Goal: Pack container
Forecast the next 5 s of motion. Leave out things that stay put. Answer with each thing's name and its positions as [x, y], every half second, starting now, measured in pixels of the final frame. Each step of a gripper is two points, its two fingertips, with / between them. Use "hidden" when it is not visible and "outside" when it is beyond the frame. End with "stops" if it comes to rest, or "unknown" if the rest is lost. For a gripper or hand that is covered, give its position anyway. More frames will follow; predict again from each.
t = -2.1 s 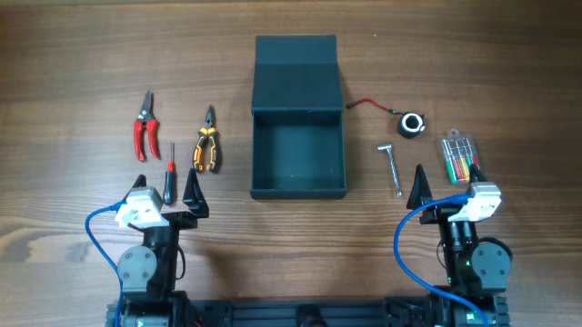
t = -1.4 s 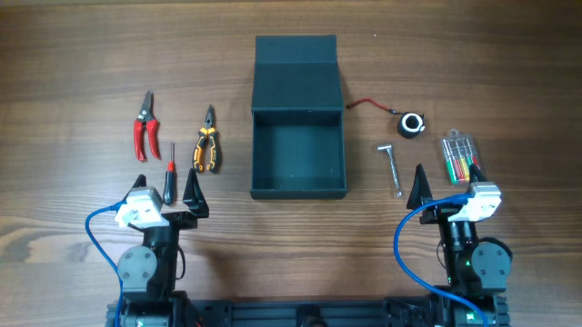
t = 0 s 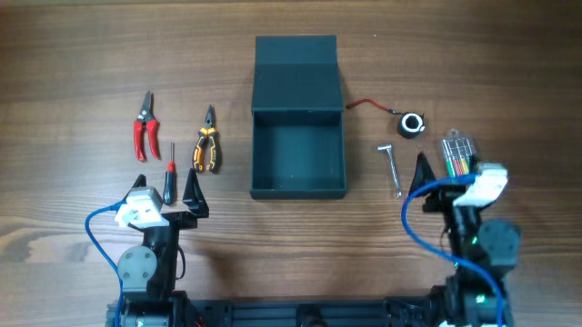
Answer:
pack of colourful mini screwdrivers: [461, 159] [461, 159] [461, 159] [461, 159] [461, 159] [467, 151] [435, 131] [349, 118] [327, 147] [315, 164] [316, 164]
robot's right gripper: [422, 154]/[469, 155] [420, 97]/[469, 96] [466, 122]/[515, 124] [443, 155]/[485, 156] [441, 160]/[476, 162] [448, 161]/[477, 164] [462, 109]/[494, 112] [309, 128]/[340, 120] [299, 162]/[329, 160] [302, 162]/[331, 161] [298, 165]/[335, 163]

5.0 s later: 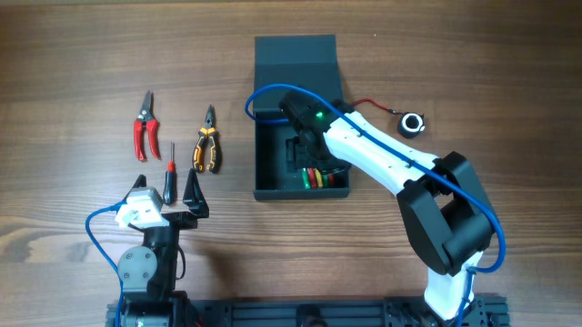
silver socket wrench: hidden [392, 168] [392, 168] [393, 163] [394, 158] [388, 153] [353, 148] [318, 143] [311, 144] [311, 148] [309, 150]
robot's right gripper: [298, 165]/[335, 163] [370, 95]/[420, 95] [376, 176]/[418, 173] [379, 180]/[396, 179] [397, 179]/[397, 179] [396, 142]/[397, 142] [331, 124]/[332, 124] [317, 153]/[317, 153] [316, 159]/[317, 159] [317, 156]/[318, 156] [306, 163]/[330, 159]

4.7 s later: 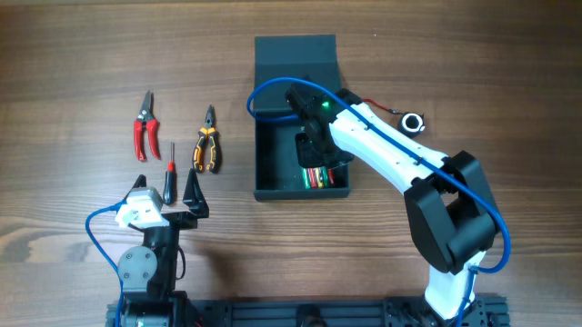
round black tape measure with red strap: [410, 124] hidden [410, 124] hidden [410, 124] [412, 125] [413, 125] [400, 98] [357, 96] [332, 132] [323, 139]
robot's right gripper: [317, 162]/[318, 162] [302, 115]/[330, 111] [410, 105]/[454, 109] [394, 147]/[429, 152] [393, 110]/[428, 115] [393, 127]/[429, 130] [401, 128]/[423, 129] [402, 90]/[425, 92] [322, 110]/[346, 104] [318, 138]/[340, 132] [306, 154]/[333, 150]

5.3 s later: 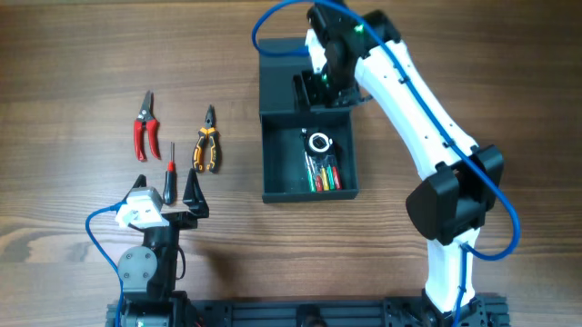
orange and black pliers: [207, 143] [207, 143] [207, 143] [207, 143] [207, 143] [207, 143] [207, 143] [207, 143] [210, 141] [209, 132] [231, 124]
robot's left gripper: [144, 176]/[191, 171] [144, 176]/[191, 171] [152, 176]/[197, 173] [155, 110]/[201, 100] [191, 135]/[231, 135] [205, 143]/[240, 135] [207, 152]/[240, 142] [213, 148]/[241, 144] [225, 147]/[228, 147] [226, 136]/[227, 135] [222, 113]/[223, 113]
robot's right gripper: [297, 111]/[329, 106] [466, 68]/[514, 84] [463, 36]/[509, 53] stops

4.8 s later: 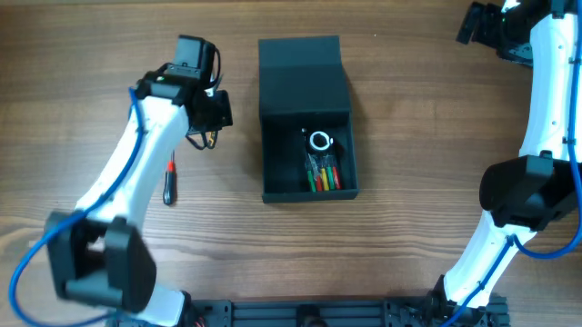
round black tape measure with red strap: [318, 144] [318, 144] [321, 143] [326, 140] [334, 134] stops
orange and black pliers: [206, 118] [282, 134] [292, 149] [299, 161] stops
robot's left gripper: [214, 119]/[215, 119] [297, 135]/[298, 135] [317, 159]/[317, 160] [315, 169]/[315, 169] [290, 158]/[330, 169] [155, 102]/[203, 89] [142, 155]/[183, 138] [141, 148]/[179, 130] [151, 143]/[174, 132] [155, 141]/[169, 134] [159, 139]/[160, 138]

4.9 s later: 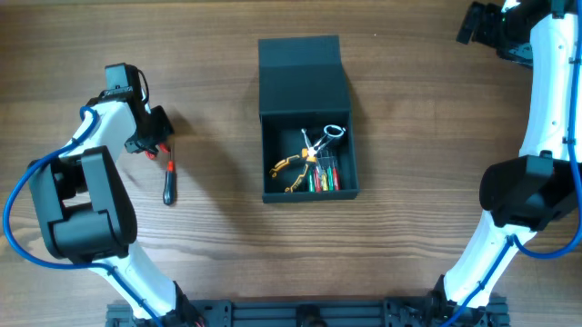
red-handled snips: [148, 125] [135, 102] [227, 89] [260, 117] [292, 144] stops
red and black screwdriver: [170, 177] [170, 177] [170, 177] [170, 177] [170, 177] [170, 177] [170, 177] [170, 177] [170, 177] [169, 177] [199, 147]
robot's left gripper: [158, 139]/[160, 138] [146, 112]/[147, 112] [228, 92]/[229, 92] [315, 159]/[315, 159] [296, 155]/[299, 156] [285, 142]/[308, 150] [168, 135]/[203, 128] [150, 193]/[185, 180] [150, 190]/[187, 182] [161, 190]/[176, 188] [157, 150]/[161, 150]

